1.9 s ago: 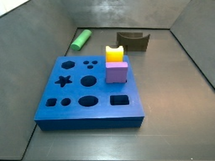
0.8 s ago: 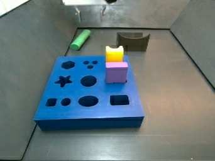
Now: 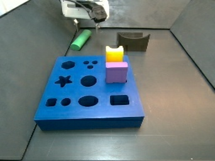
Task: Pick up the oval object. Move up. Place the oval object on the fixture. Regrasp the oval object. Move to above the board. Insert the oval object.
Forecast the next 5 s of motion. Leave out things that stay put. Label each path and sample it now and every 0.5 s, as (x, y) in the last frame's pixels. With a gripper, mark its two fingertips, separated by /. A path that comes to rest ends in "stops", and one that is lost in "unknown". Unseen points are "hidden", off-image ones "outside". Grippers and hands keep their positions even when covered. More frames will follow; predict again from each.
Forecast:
green oval peg: (81, 40) (81, 40) (80, 40) (79, 41) (79, 40) (77, 32) (76, 25) (75, 15) (73, 4) (69, 0) hidden
gripper: (96, 33)/(80, 32) (93, 38)/(78, 36) (89, 38)/(82, 37) (88, 38)/(81, 37) (88, 37)/(81, 37) (87, 30)/(79, 29) (87, 24)/(79, 24) (86, 15)/(78, 14) (85, 5)/(76, 4) outside outside

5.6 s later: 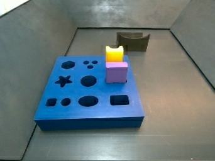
green oval peg: hidden hidden hidden hidden (127, 0) (132, 0) (136, 9) (135, 22) (134, 34) stops
gripper: outside outside outside (128, 1)/(118, 1) (134, 2)/(124, 2) (139, 2)/(129, 2) (137, 19)/(128, 19) (137, 35)/(128, 34) (142, 40)/(123, 39) (145, 26)/(125, 25) (145, 18)/(124, 16)

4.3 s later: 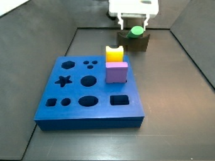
gripper: (144, 32)/(124, 31) (146, 18)/(126, 17) (138, 17)/(118, 16) (128, 17)/(108, 16) (118, 27)/(97, 24) (114, 37)/(96, 30) (113, 39)/(99, 27) (111, 40)/(103, 23) (109, 39)/(106, 18) (105, 39)/(107, 17) (104, 39)/(106, 17)

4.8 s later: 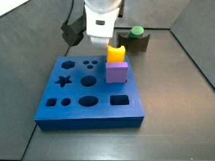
green oval peg: (134, 35) (134, 35) (134, 35) (134, 35) hidden (134, 34) (136, 24) (138, 10) (137, 0) hidden hidden
blue board with shaped holes: (90, 91) (93, 91) (95, 91) stops
yellow arch block: (116, 56) (119, 57) (122, 57) stops
purple block: (116, 73) (120, 73) (123, 74) stops
gripper: (104, 39)/(107, 17) (105, 39)/(106, 17) (112, 38)/(112, 16) (122, 39)/(122, 17) (128, 39)/(129, 17) (134, 39)/(135, 17) (137, 25)/(137, 15) (140, 7)/outside outside outside outside

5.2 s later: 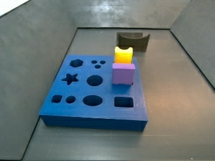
green oval peg: hidden (105, 0) (101, 3) (98, 6) (104, 9) (103, 13) (102, 17) (100, 19) (99, 24) (98, 31) (96, 40)
gripper: outside outside outside outside outside outside outside outside outside (105, 10)/(92, 1) (99, 24)/(95, 13)

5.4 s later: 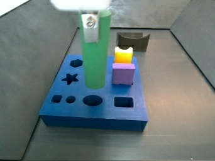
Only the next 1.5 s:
green oval peg: (95, 49) (94, 60) (92, 71) (91, 82)
gripper: (93, 42)/(93, 30) (83, 65)/(85, 52) (89, 68)/(91, 54) (90, 86)/(91, 73)

